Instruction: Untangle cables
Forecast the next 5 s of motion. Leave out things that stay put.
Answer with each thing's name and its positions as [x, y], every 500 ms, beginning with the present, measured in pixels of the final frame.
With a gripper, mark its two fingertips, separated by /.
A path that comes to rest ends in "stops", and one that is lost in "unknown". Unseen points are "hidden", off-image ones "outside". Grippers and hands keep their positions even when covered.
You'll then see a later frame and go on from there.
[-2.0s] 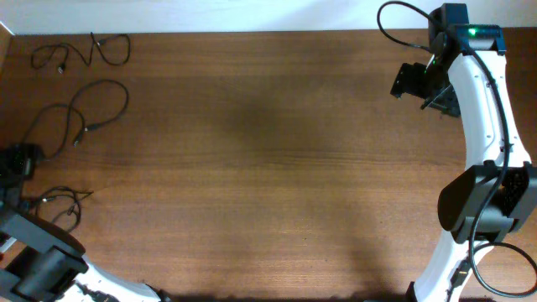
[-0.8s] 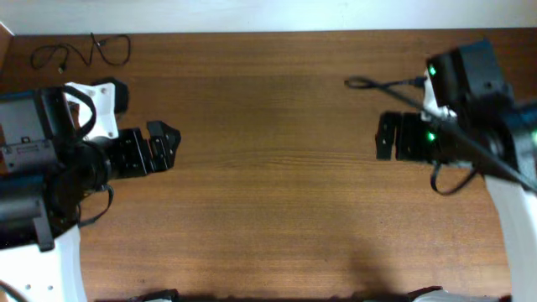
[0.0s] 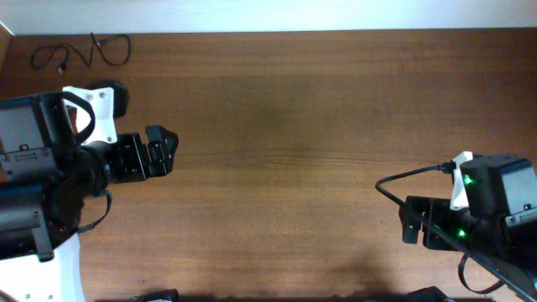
robot's right gripper: [401, 211]/[457, 216] [406, 191]/[461, 195] [396, 204]/[445, 202] [394, 200]/[442, 196] [387, 190]/[433, 185] [386, 190]/[432, 185] [388, 188]/[435, 183] [402, 183]/[451, 184] [401, 184]/[448, 185] [395, 182]/[440, 183] [396, 178]/[441, 179]

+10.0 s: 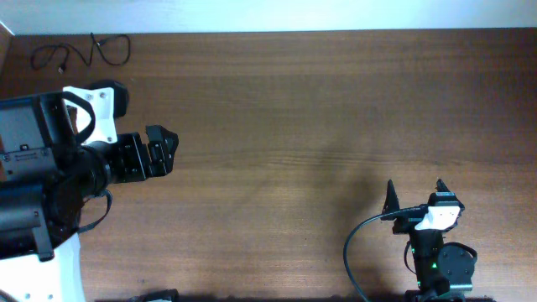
robot's left gripper: [127, 145]/[176, 139] [127, 145]/[176, 139] [123, 150]/[174, 143] [119, 196]/[174, 195] [141, 187]/[187, 188] [169, 175]/[212, 187] [155, 183]/[200, 186] [150, 185]/[195, 184] stops

